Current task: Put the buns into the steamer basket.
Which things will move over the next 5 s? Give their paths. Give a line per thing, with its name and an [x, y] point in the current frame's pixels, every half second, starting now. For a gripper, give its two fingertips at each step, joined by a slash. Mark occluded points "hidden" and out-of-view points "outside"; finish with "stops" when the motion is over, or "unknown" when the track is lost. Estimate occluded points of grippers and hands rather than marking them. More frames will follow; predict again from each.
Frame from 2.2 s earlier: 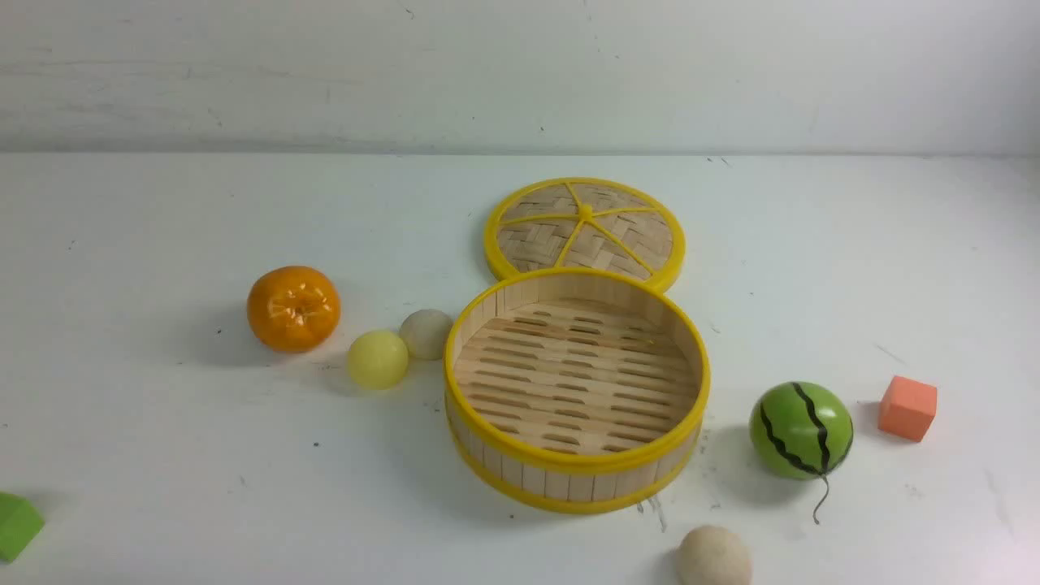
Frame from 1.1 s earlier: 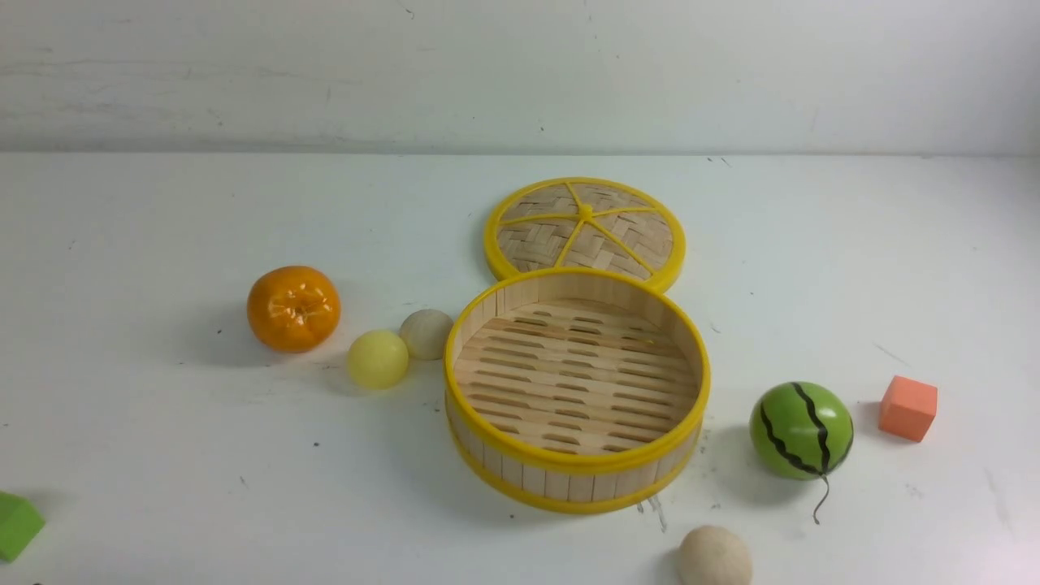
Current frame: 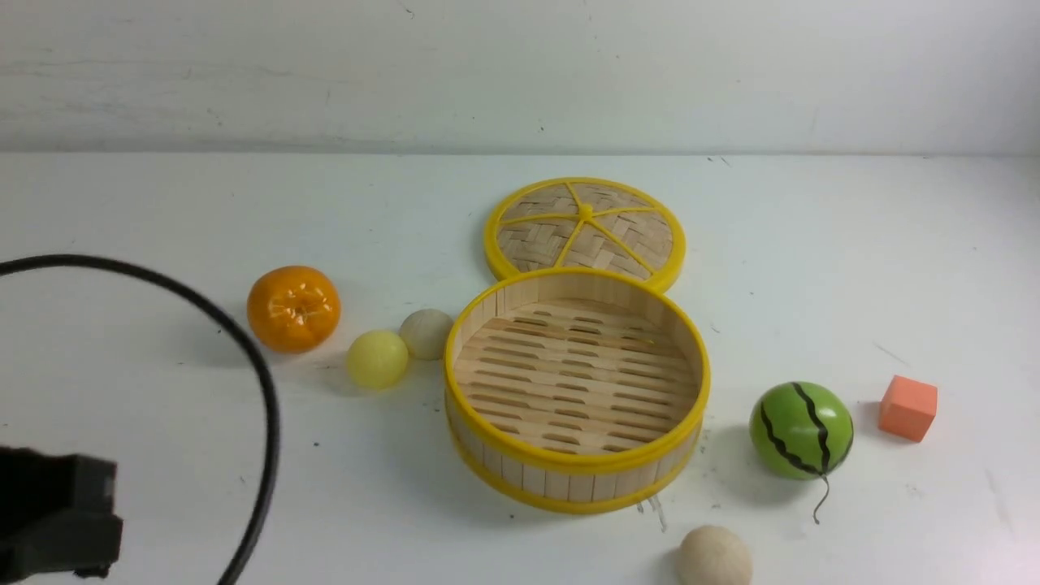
yellow bun: [377, 361] [377, 361] [377, 361] [377, 361] [378, 359] [378, 358] [447, 351] [513, 347] [508, 356] stops
robot's left gripper: [88, 547]/[89, 546] [340, 414]/[340, 414] [379, 340]/[380, 340] [369, 330]/[398, 338] [373, 343]/[399, 350] [382, 347]/[382, 347] [379, 318]/[379, 318] [521, 343]/[521, 343] [501, 330]/[529, 339] [396, 278]/[420, 283] [420, 302]/[446, 309]

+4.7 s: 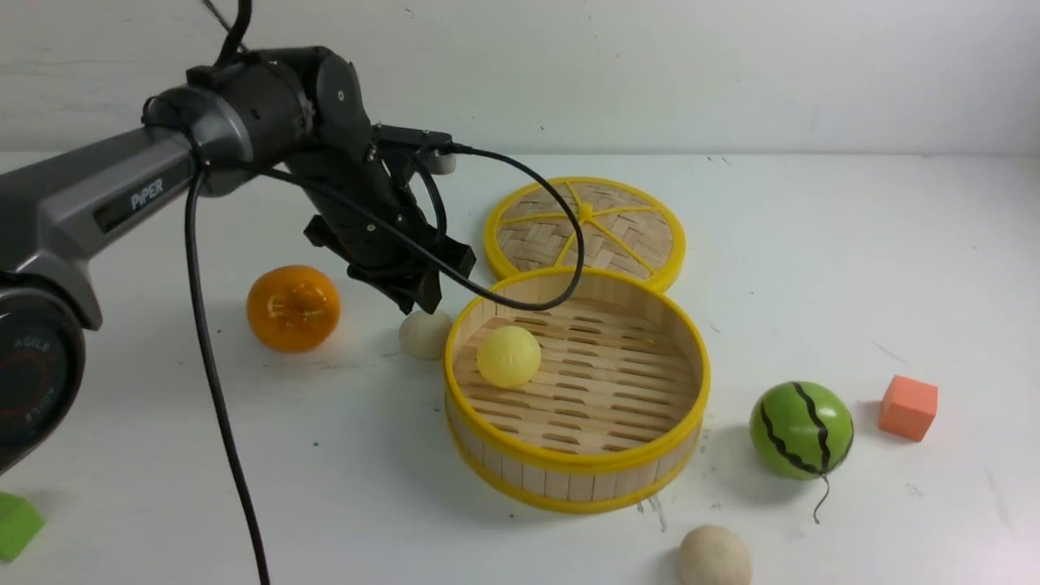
white bun: [426, 335] [425, 336] [421, 322] [427, 308] [587, 385] [572, 409] stops
robot's left gripper: [417, 299]/[438, 304] [421, 305]/[447, 312] [434, 319]/[434, 319] [425, 272]/[425, 272] [604, 362]/[604, 362] [573, 371]/[606, 390] [481, 253]/[481, 253] [311, 499]/[311, 499] [250, 503]/[250, 503] stops
robot's right gripper: outside outside outside outside outside outside outside outside outside [987, 546]/[1001, 546] [735, 555]/[757, 546]

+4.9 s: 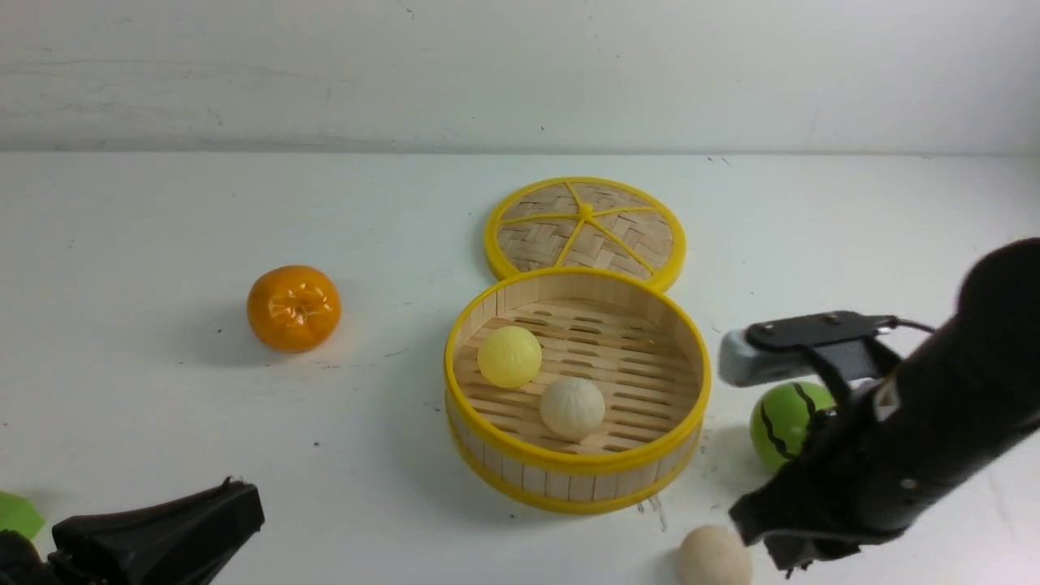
white bun: [713, 561] [713, 561] [715, 564] [705, 509] [659, 398] [645, 373] stops
robot's right gripper: [773, 552]/[787, 547] [694, 540]/[732, 525] [687, 549]/[715, 538] [696, 497]/[699, 495] [641, 354]/[645, 353] [623, 340]/[677, 333] [864, 416]/[870, 415] outside outside outside outside

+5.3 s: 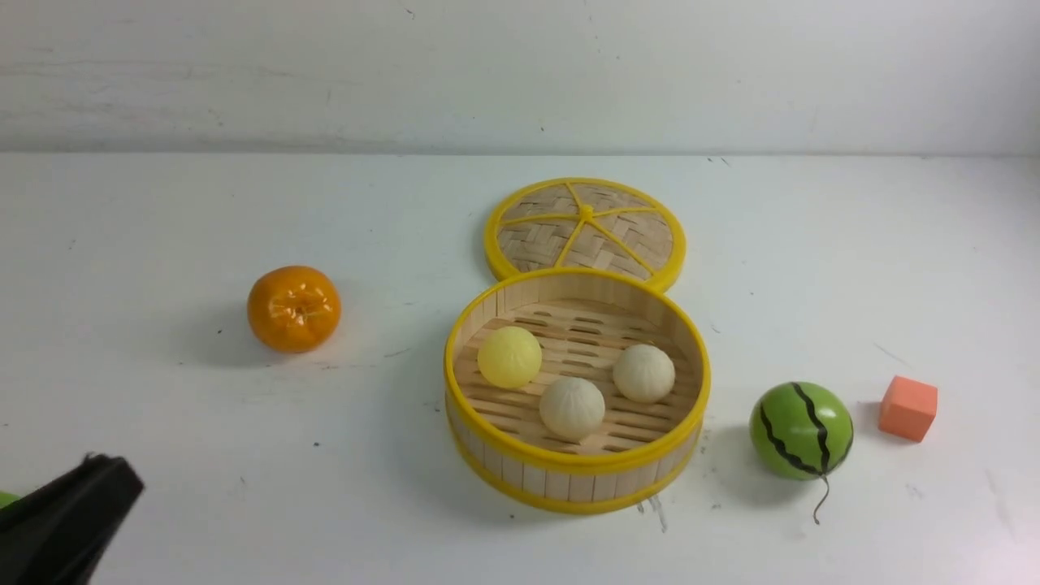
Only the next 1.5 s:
robot's left gripper: [119, 473]/[130, 476] outside stops

